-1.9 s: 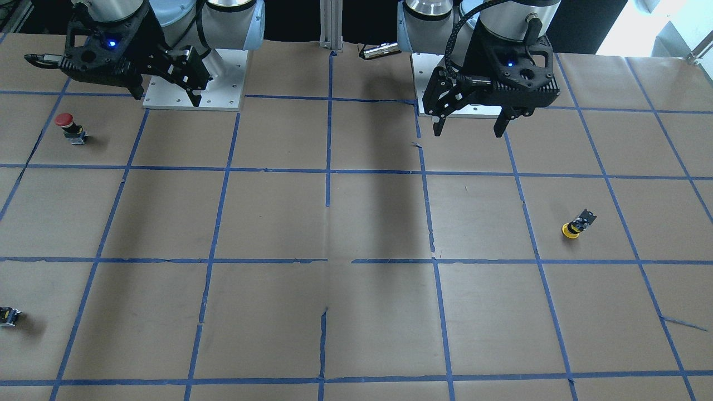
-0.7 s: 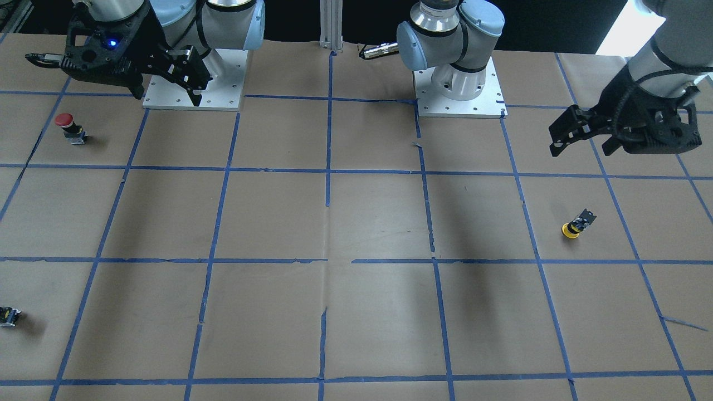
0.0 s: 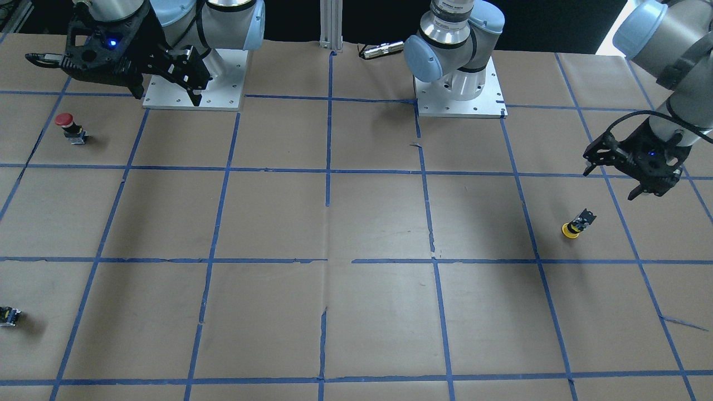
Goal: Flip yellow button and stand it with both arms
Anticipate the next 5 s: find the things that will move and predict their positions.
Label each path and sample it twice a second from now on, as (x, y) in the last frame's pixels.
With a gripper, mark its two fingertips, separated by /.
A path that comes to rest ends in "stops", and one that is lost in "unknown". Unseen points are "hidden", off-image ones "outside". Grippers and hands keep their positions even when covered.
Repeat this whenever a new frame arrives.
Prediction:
yellow push button: (578, 224) (578, 224) (579, 226) (581, 228) (556, 232) (491, 238) (409, 213) (342, 186) (306, 156) (270, 125) (264, 120)
robot's left gripper: (627, 196)/(586, 174) (601, 225)/(571, 197) (597, 240)/(569, 212) (591, 236)/(575, 220) (575, 238)/(565, 228) (501, 242)/(493, 230) (410, 225)/(406, 210) (335, 183)/(337, 167) (288, 139)/(294, 122) (273, 133)/(279, 114) (271, 132)/(278, 113)
robot's right gripper: (195, 101)/(142, 95) (195, 101)/(142, 95) (195, 101)/(142, 95) (195, 100)/(142, 96) (194, 99)/(141, 96) (192, 101)/(140, 97) (185, 110)/(144, 105) (209, 134)/(186, 126) (226, 153)/(211, 139) (247, 144)/(232, 129) (254, 133)/(239, 119)

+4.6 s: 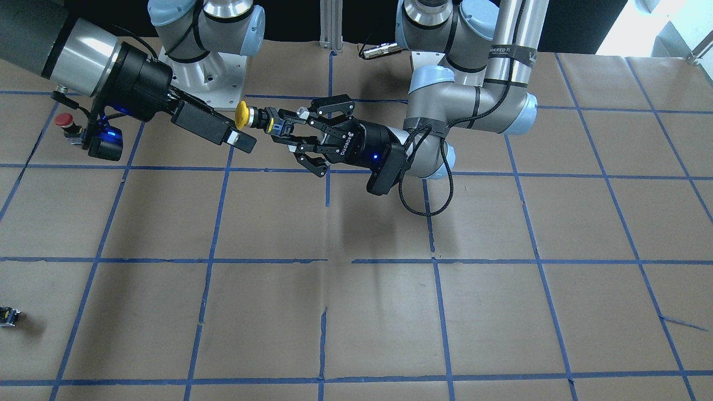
yellow push button: (264, 120) (264, 120) (264, 120) (264, 120) (224, 128) (181, 137) (137, 150) (90, 169) (44, 189) (33, 201) (38, 206)
robot's left gripper: (272, 133)/(278, 114) (271, 132)/(278, 113) (271, 132)/(278, 113) (271, 132)/(278, 113) (272, 144)/(287, 103) (278, 158)/(287, 106) (325, 175)/(304, 127) (404, 174)/(360, 146) (497, 138)/(445, 131) (517, 135)/(465, 133) (517, 132)/(465, 131)
robot's right gripper: (251, 143)/(235, 127) (253, 130)/(238, 117) (252, 124)/(239, 111) (254, 122)/(247, 115) (250, 121)/(243, 115) (200, 129)/(193, 123) (122, 147)/(108, 143) (70, 170)/(48, 170) (38, 188)/(15, 190) (36, 205)/(16, 207) (46, 208)/(27, 209)

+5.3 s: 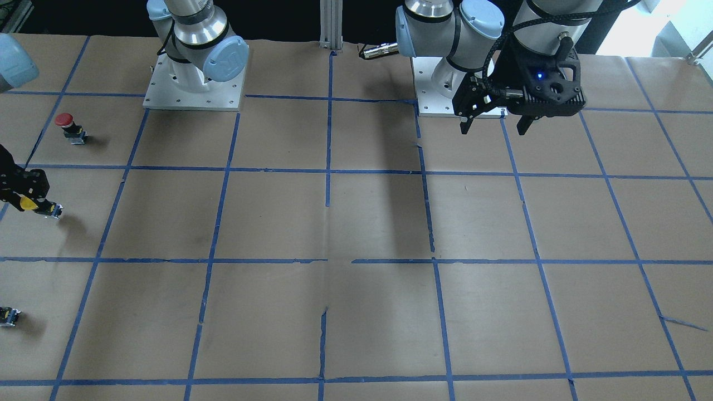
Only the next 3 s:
robot's right gripper: (48, 208)/(28, 210) (48, 210)/(29, 211) (51, 210)/(32, 212) (54, 208)/(21, 210) (34, 182)/outside (78, 139)/(30, 134) (179, 108)/(128, 102)

